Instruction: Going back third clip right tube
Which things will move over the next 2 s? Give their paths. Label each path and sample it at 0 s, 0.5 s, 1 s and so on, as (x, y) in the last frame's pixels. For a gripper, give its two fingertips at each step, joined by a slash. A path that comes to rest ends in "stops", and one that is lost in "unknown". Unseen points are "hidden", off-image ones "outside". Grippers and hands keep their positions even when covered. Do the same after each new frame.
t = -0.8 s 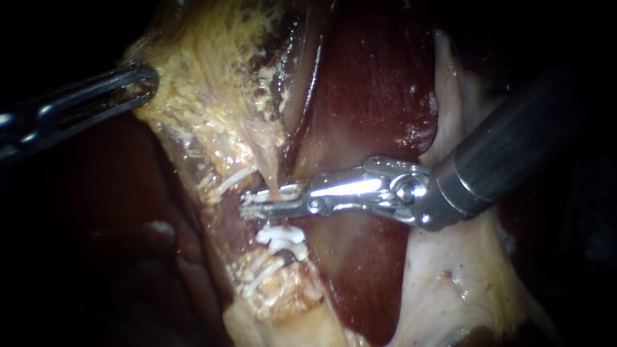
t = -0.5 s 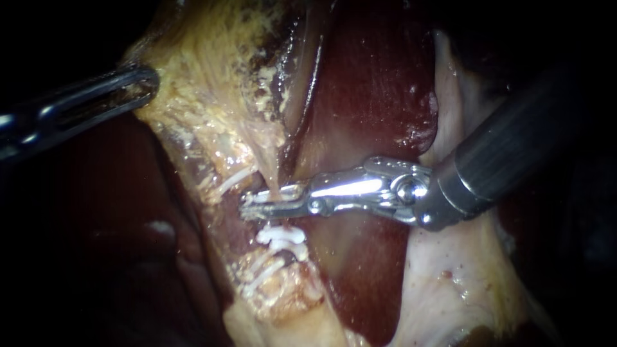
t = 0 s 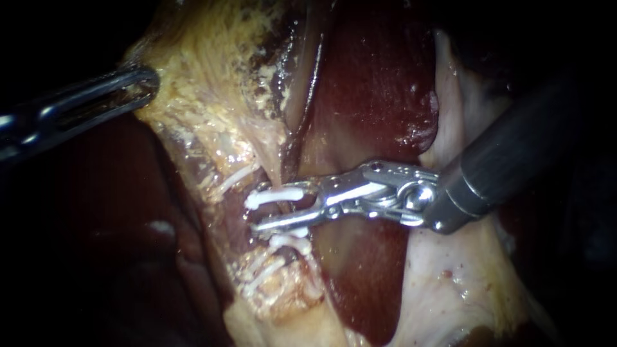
white surgical clip: (274, 198) (275, 196) (276, 197) (288, 196) (303, 195)
yellowish gallbladder with tubes: (229, 106) (231, 107) (233, 108) (251, 112) (271, 116)
left gripper: (154, 75)/(154, 93) (155, 76)/(155, 93) (157, 77)/(156, 94) (186, 87)/(184, 103) (240, 90)/(239, 105)
right gripper: (256, 188)/(253, 229) (307, 178)/(294, 228) (361, 151)/(364, 211) (364, 157)/(369, 222) (362, 157)/(368, 223)

